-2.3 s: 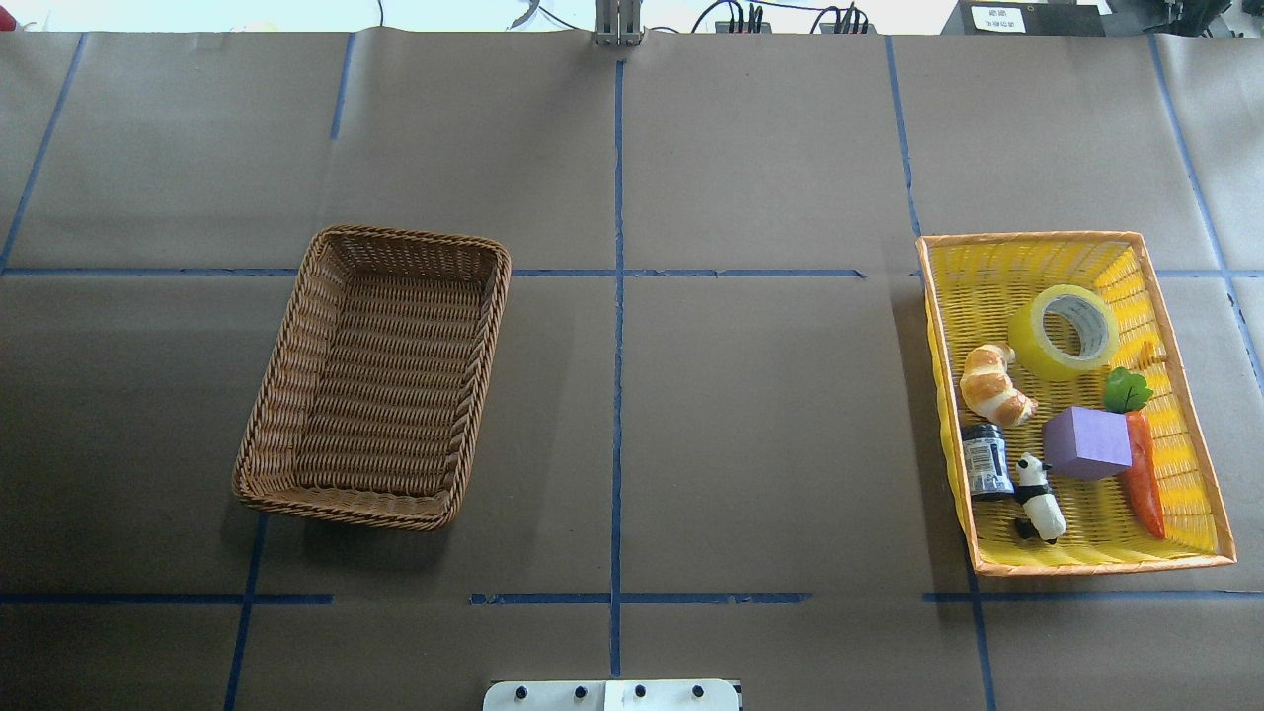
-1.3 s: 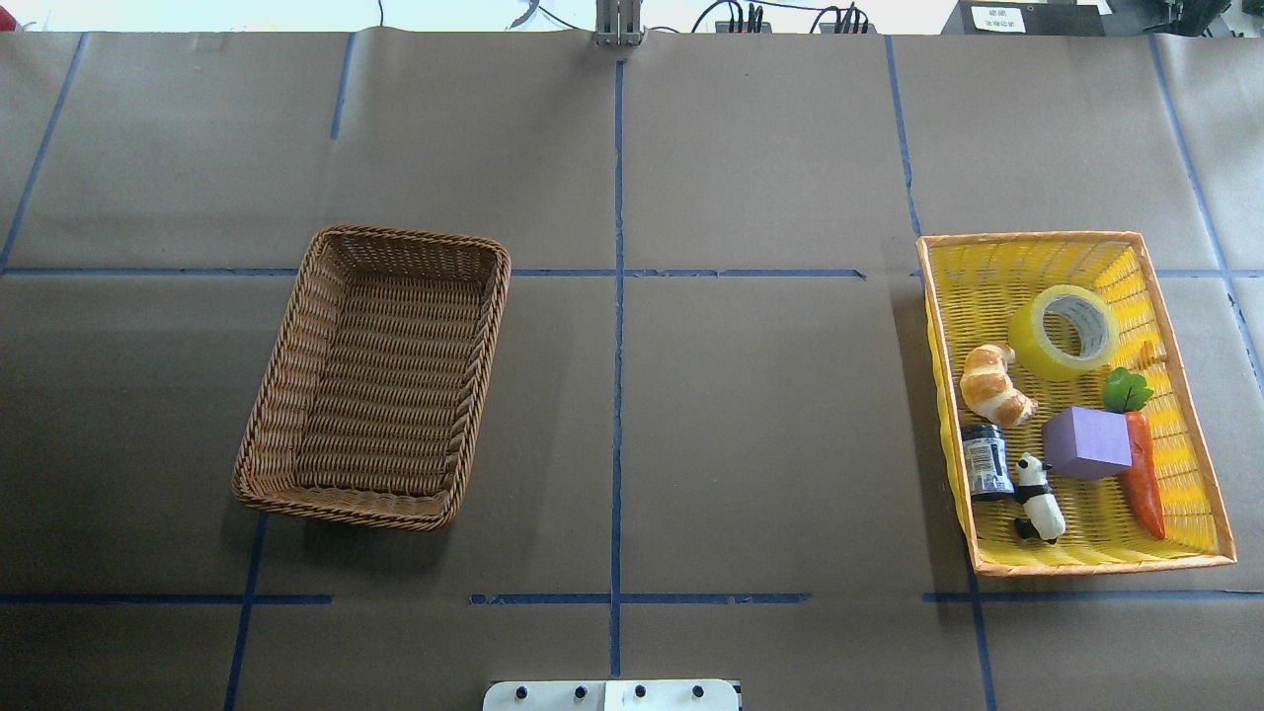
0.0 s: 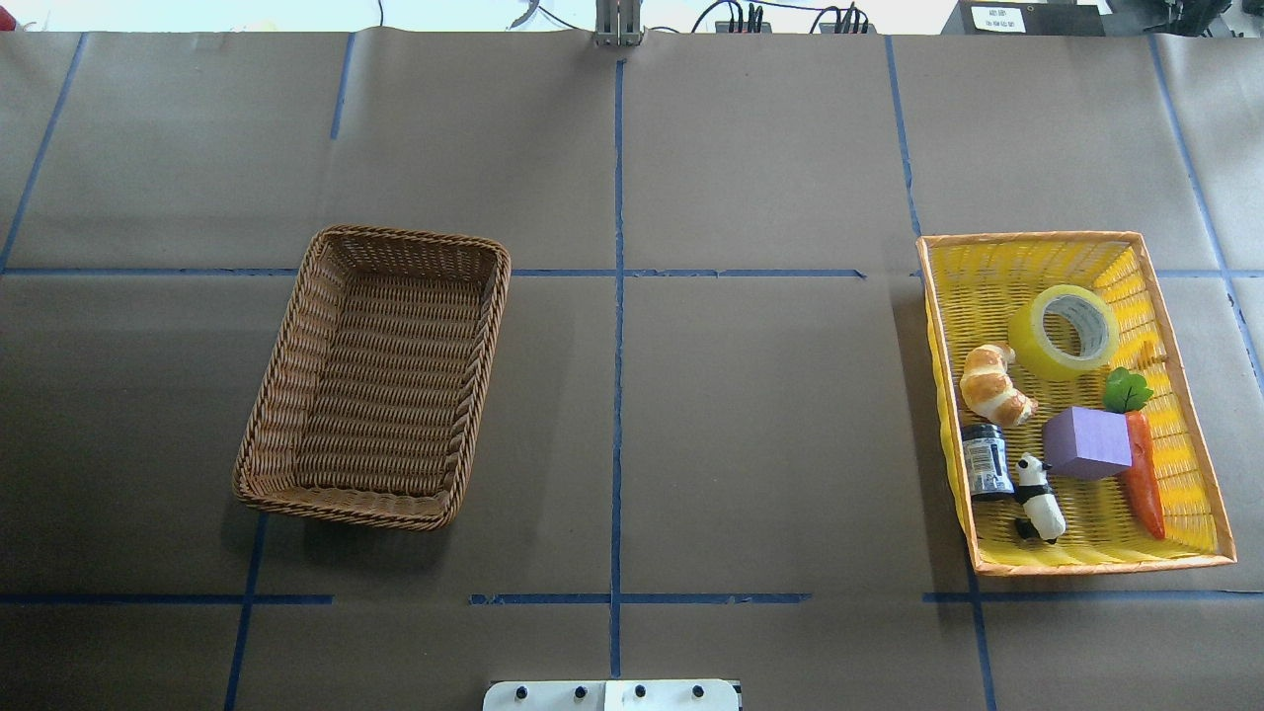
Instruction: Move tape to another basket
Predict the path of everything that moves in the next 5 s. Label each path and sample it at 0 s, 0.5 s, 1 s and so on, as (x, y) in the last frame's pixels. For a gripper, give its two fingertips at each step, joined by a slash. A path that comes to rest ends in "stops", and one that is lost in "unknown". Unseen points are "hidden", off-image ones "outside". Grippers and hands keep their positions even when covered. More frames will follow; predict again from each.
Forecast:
yellow tape roll: (1063, 332) (1063, 332) (1063, 332) (1063, 332) (1063, 332) (1063, 332) (1063, 332) (1055, 336) (1060, 312) (1009, 279) (947, 243)
robot's right gripper: outside (1208, 252)/outside (1121, 279)/(1194, 277) (1073, 307)/(1141, 305) (1069, 321)/(1137, 320) (1061, 335)/(1128, 333) (1060, 339)/(1125, 336) (1074, 337)/(1091, 336) (1080, 318)/(1094, 317) (1062, 259)/(1076, 260) (981, 226)/(992, 232)

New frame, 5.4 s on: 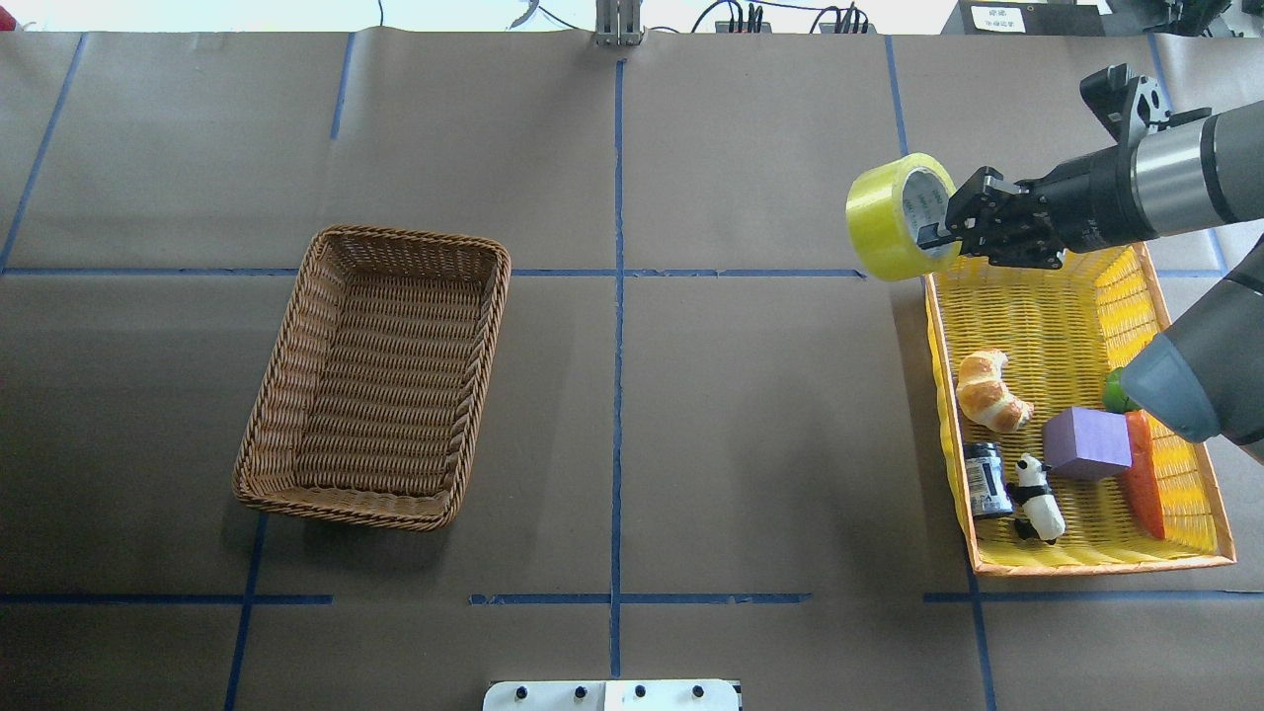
yellow tape roll: (903, 217) (824, 267) (737, 307) (618, 364) (593, 387) (578, 404) (566, 419) (559, 431) (550, 443) (532, 445) (533, 443)
robot's left gripper: outside (55, 297)/(110, 282) (207, 322)/(252, 285) (287, 326)/(320, 266) (341, 353)/(354, 267) (405, 349)/(392, 239) (479, 385)/(467, 271) (511, 418)/(503, 305) (528, 429)/(522, 315) (546, 442)/(541, 329) (558, 430)/(555, 348)
robot's right gripper: (915, 244)/(926, 252) (846, 299)/(856, 308) (759, 332)/(769, 342) (634, 390)/(643, 402) (599, 420)/(607, 432) (595, 428)/(604, 439) (581, 449)/(590, 460) (574, 463)/(584, 474) (570, 468)/(579, 479) (549, 469)/(559, 480) (552, 468)/(561, 479)

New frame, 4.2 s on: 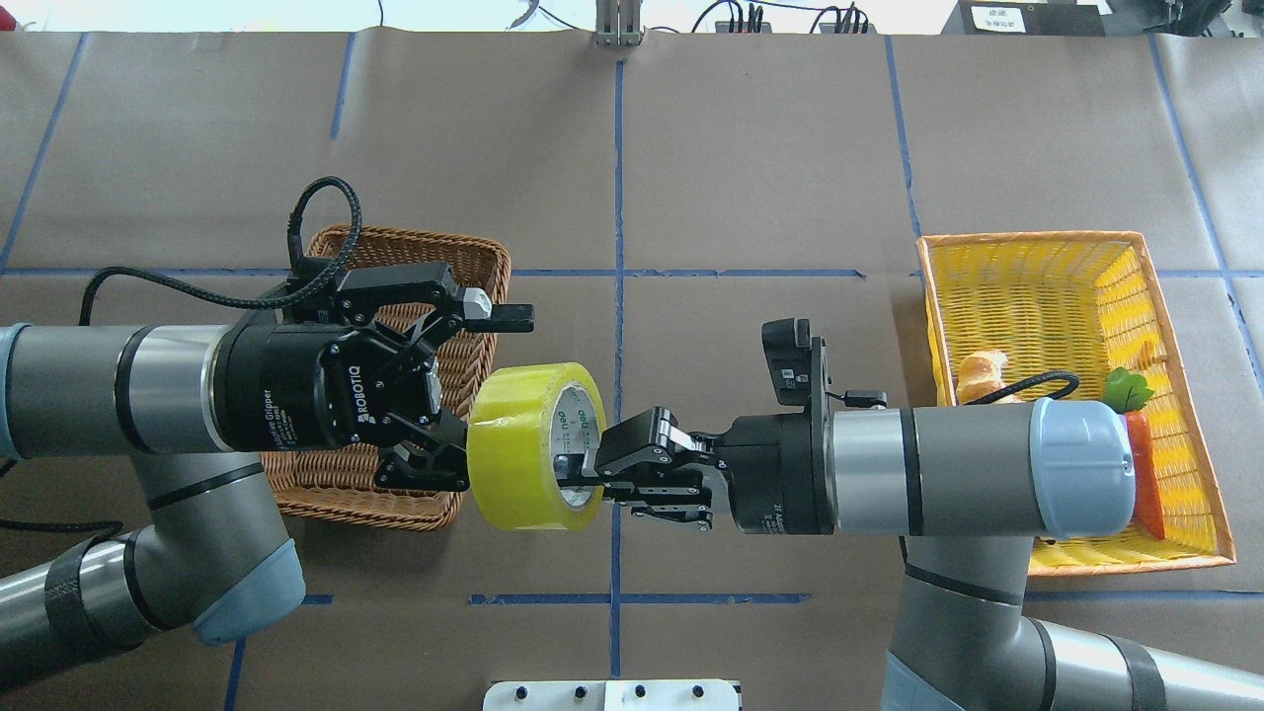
yellow tape roll: (537, 446) (530, 444) (535, 442) (532, 445) (525, 446) (461, 404) (429, 371) (408, 358) (368, 354) (356, 365) (361, 379)
robot's left gripper: (540, 437)/(534, 323) (549, 442)/(544, 332) (559, 423)/(557, 358) (562, 404)/(562, 380) (554, 402)/(553, 378) (458, 344)/(456, 321) (457, 332)/(459, 313) (451, 328)/(460, 316) (409, 337)/(423, 331) (399, 361)/(414, 359) (404, 383)/(419, 384)
robot's right gripper: (558, 470)/(567, 481) (550, 468)/(560, 479) (552, 467)/(562, 479) (549, 445)/(587, 492) (553, 437)/(597, 492) (581, 416)/(622, 471) (675, 305)/(722, 358) (772, 240)/(834, 276) (885, 242)/(961, 246) (1025, 245)/(1101, 225) (1160, 250)/(1232, 220)

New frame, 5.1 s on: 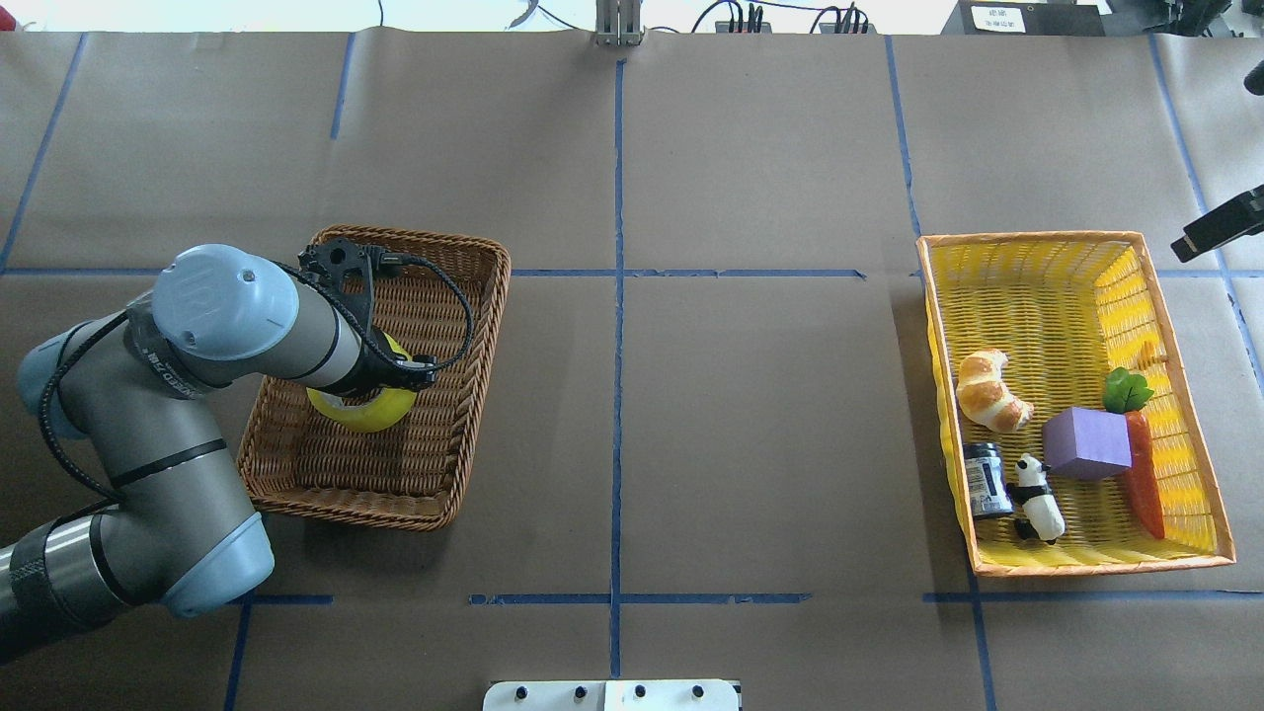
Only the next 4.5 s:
robot's left gripper: (404, 383)/(419, 384) (375, 373)/(430, 376) (316, 331)/(395, 343) (174, 266)/(255, 280) outside outside outside outside stops
robot's right gripper: (1176, 253)/(1248, 223) outside outside outside outside outside outside stops

